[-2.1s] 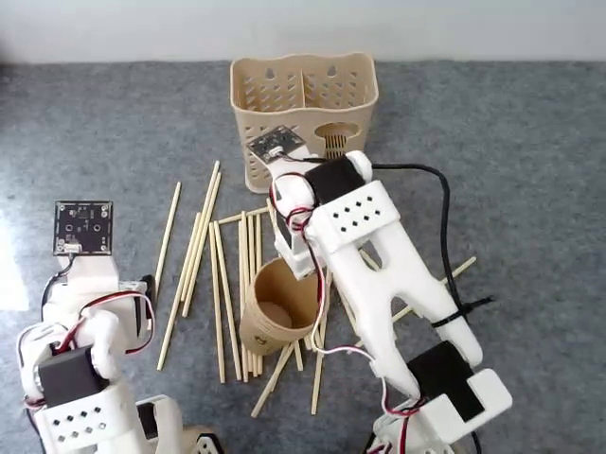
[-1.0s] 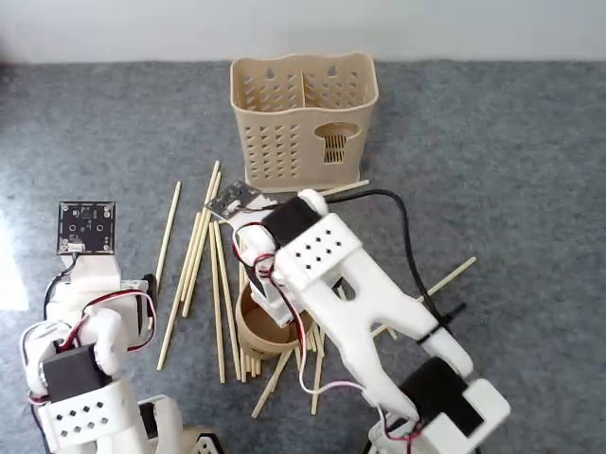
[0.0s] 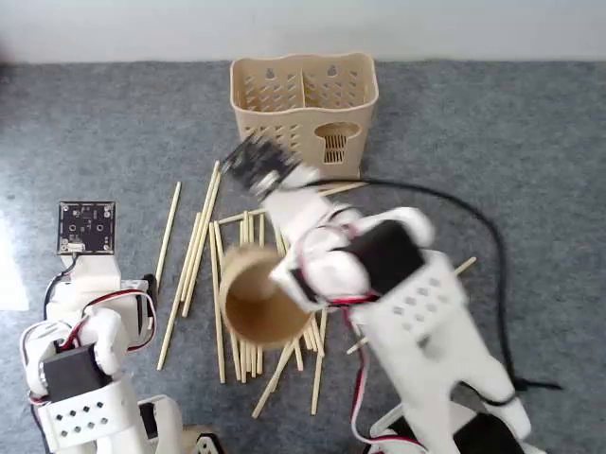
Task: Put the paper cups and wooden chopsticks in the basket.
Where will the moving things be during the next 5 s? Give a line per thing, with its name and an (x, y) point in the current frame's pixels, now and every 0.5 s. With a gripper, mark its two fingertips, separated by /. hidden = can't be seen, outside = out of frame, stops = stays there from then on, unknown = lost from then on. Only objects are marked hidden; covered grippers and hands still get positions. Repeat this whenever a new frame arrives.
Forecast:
stack of brown paper cups: (264, 296) (296, 174) (331, 97) (334, 80) (347, 70) (347, 75) (336, 91) stops
left gripper: (141, 281)/(151, 277) (141, 281)/(151, 277) (141, 281)/(151, 277) (141, 281)/(151, 277) (142, 282)/(152, 278) (143, 283)/(152, 279) (143, 283)/(152, 279) (143, 283)/(153, 279) (144, 284)/(153, 281) (144, 285)/(153, 282) (128, 288)/(137, 285)
right gripper: (289, 283)/(297, 277) (325, 156)/(334, 152) (362, 78)/(372, 75) (363, 69)/(372, 66) (368, 58)/(377, 57) (367, 56)/(377, 54) (364, 70)/(381, 66) (367, 110)/(391, 104) (356, 184)/(379, 176) (345, 257)/(367, 248) (299, 288)/(326, 274)

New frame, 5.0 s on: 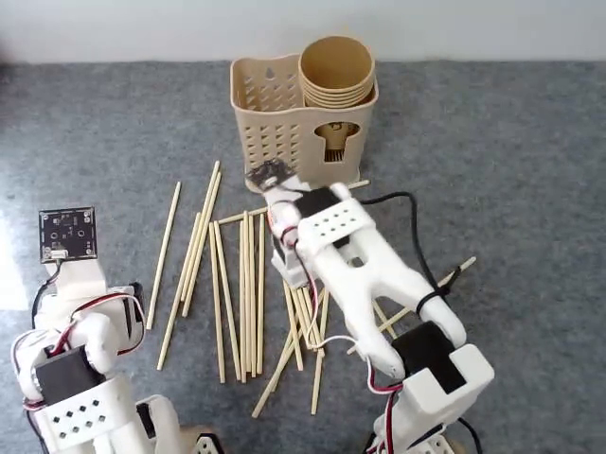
wooden chopstick: (295, 275) (295, 276) (298, 289) (311, 304) (330, 282) (321, 218) (315, 162) (311, 117) (298, 73) (278, 32) (274, 54)
wooden chopstick: (289, 274) (289, 275) (292, 287) (307, 301) (325, 280) (317, 216) (312, 160) (309, 118) (296, 74) (280, 30) (276, 52)
wooden chopstick: (301, 281) (302, 282) (304, 293) (318, 309) (337, 296) (332, 238) (327, 204) (327, 207) (332, 208) stops
wooden chopstick: (287, 289) (287, 290) (293, 300) (313, 315) (335, 305) (324, 244) (301, 220) (275, 241) stops
wooden chopstick: (297, 314) (294, 316) (301, 313) (322, 298) (338, 264) (334, 206) (325, 151) (314, 106) (313, 107) (316, 168) (355, 289)
wooden chopstick: (295, 341) (295, 342) (308, 347) (336, 350) (347, 351) (338, 356) (333, 358) stops
wooden chopstick: (323, 328) (332, 335) (347, 342) (361, 346) stops
right gripper: (299, 288)/(326, 274) (286, 294)/(317, 278) (281, 297)/(306, 283) (295, 283)/(306, 277) (312, 246)/(323, 241) (311, 191)/(322, 187) (307, 143)/(321, 139) (301, 102)/(319, 97) (293, 57)/(311, 52) (280, 13)/(295, 9) (274, 9)/(292, 6)

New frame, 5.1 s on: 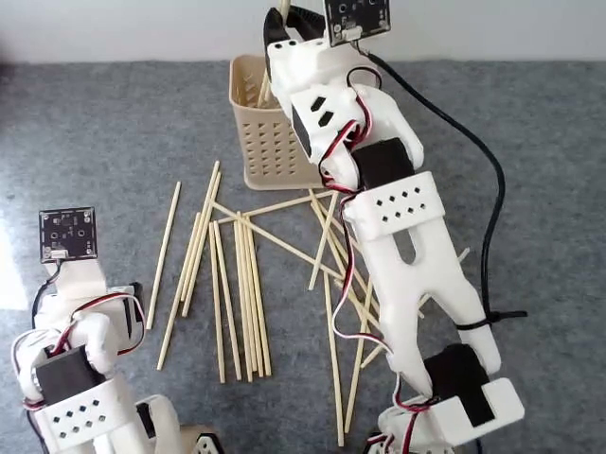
wooden chopstick: (274, 61) (264, 95) (260, 114) (261, 116) (262, 113) stops
wooden chopstick: (276, 60) (266, 92) (262, 110) (261, 111) (261, 106) stops
wooden chopstick: (365, 317) (378, 330) (385, 339) stops
wooden chopstick: (164, 255) (164, 255) (164, 255) (164, 255) (164, 255) (164, 255) (164, 255) (164, 255) hidden (180, 253) (162, 249)
wooden chopstick: (179, 290) (179, 290) (179, 290) (179, 290) (179, 290) (179, 290) (179, 290) (179, 290) (179, 290) (179, 290) (155, 289)
wooden chopstick: (203, 244) (203, 244) (203, 244) (203, 244) (203, 244) (203, 244) (203, 244) (203, 244) (207, 244) (202, 244) (196, 227)
left gripper: (128, 288)/(137, 285) (128, 288)/(137, 285) (128, 288)/(137, 285) (134, 281)/(145, 278) (145, 269)/(157, 267) (149, 254)/(170, 257) (150, 238)/(184, 248) (153, 224)/(198, 241) (160, 220)/(212, 245) (172, 218)/(210, 238) (183, 221)/(198, 230)
right gripper: (274, 10)/(293, 8) (270, 32)/(301, 28) (271, 86)/(307, 76) (300, 167)/(333, 155) (346, 252)/(375, 244) (366, 276)/(394, 271) (381, 285)/(406, 282) (392, 291)/(417, 290) stops

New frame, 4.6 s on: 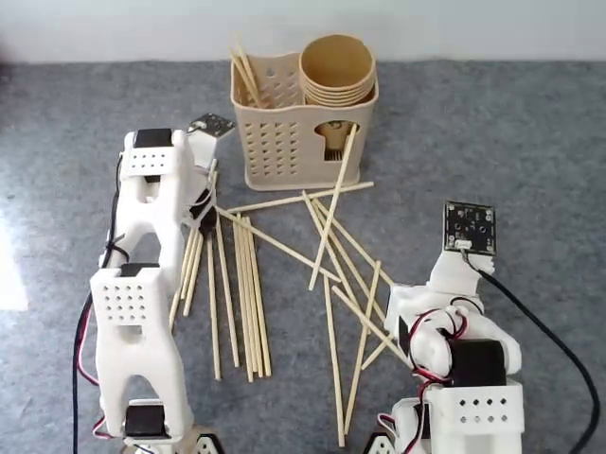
wooden chopstick: (276, 243) (280, 242) (278, 244) (280, 252) (281, 255) (281, 255) (283, 255) (285, 255) stops
wooden chopstick: (180, 253) (158, 248) (153, 250) stops
wooden chopstick: (179, 290) (150, 288) stops
wooden chopstick: (199, 230) (189, 224) (174, 228) (175, 212) (186, 201) (193, 227) (197, 288) (203, 319) (203, 320) (201, 311) (197, 296)
wooden chopstick: (201, 244) (195, 223) (178, 222) (174, 210) (180, 206) (186, 233) (214, 308) (246, 382) (254, 403) stops
left gripper: (174, 218)/(208, 236) (186, 222)/(195, 229) (174, 221)/(183, 228) (172, 208)/(179, 215) (177, 206)/(184, 212) (186, 230)/(194, 236) (191, 259)/(206, 269) (199, 281)/(221, 295) (203, 290)/(224, 303) (201, 281)/(216, 290) (196, 262)/(205, 267)

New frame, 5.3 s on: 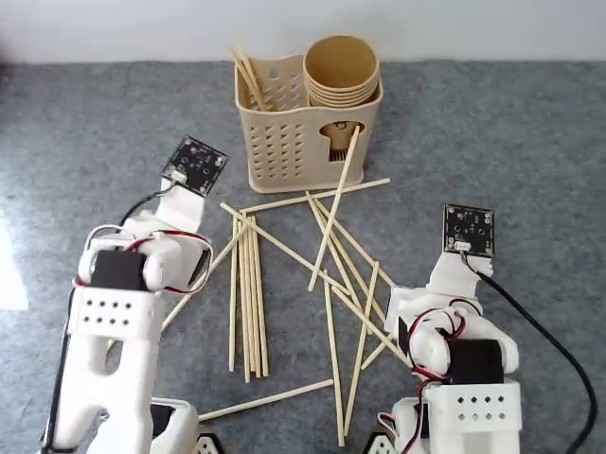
wooden chopstick: hidden hidden (192, 80) (223, 19) (242, 47) (255, 99) (258, 107) stops
left gripper: (192, 251)/(199, 253) (189, 151)/(198, 151) (187, 52)/(198, 51) (218, 2)/(229, 0) (237, 2)/(254, 0) (201, 7)/(226, 5) (147, 96)/(170, 93) (126, 145)/(147, 141) (135, 194)/(154, 190) (135, 241)/(154, 237) (146, 265)/(165, 262)
right gripper: (393, 289)/(418, 288) (393, 290)/(418, 289) (393, 290)/(418, 289) (393, 290)/(418, 289) (393, 290)/(418, 289) (393, 290)/(418, 289) (388, 291)/(413, 289) (370, 314)/(395, 307) (354, 324)/(379, 311) (352, 328)/(373, 314) (358, 319)/(365, 314)

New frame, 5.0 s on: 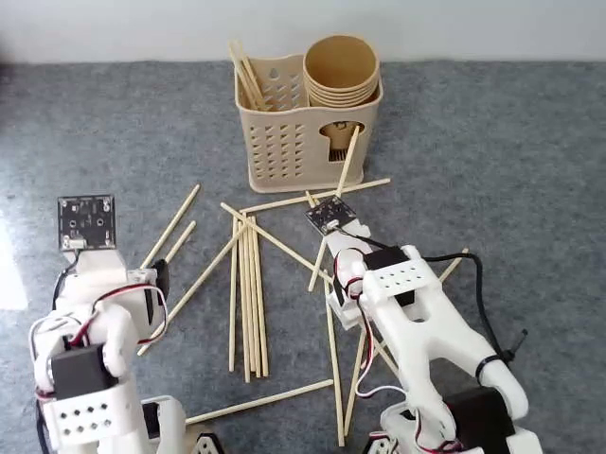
wooden chopstick: (375, 342) (381, 293) (386, 216) (345, 83) (308, 23) (282, 41) (275, 66) (272, 89) (270, 107) stops
left gripper: (146, 265)/(165, 262) (151, 270)/(169, 268) (155, 281)/(173, 278) (156, 279)/(174, 276) (156, 281)/(174, 278) (156, 281)/(174, 278) (157, 282)/(175, 279) (158, 282)/(176, 279) (165, 284)/(183, 283) (185, 275)/(203, 277) (188, 245)/(207, 252)
right gripper: (358, 319)/(365, 314) (360, 253)/(367, 250) (357, 153)/(366, 149) (344, 28)/(355, 25) outside (273, 2)/(291, 0) (294, 54)/(314, 51) (320, 118)/(344, 114) (354, 192)/(380, 187) (370, 271)/(395, 266) (368, 293)/(393, 288)

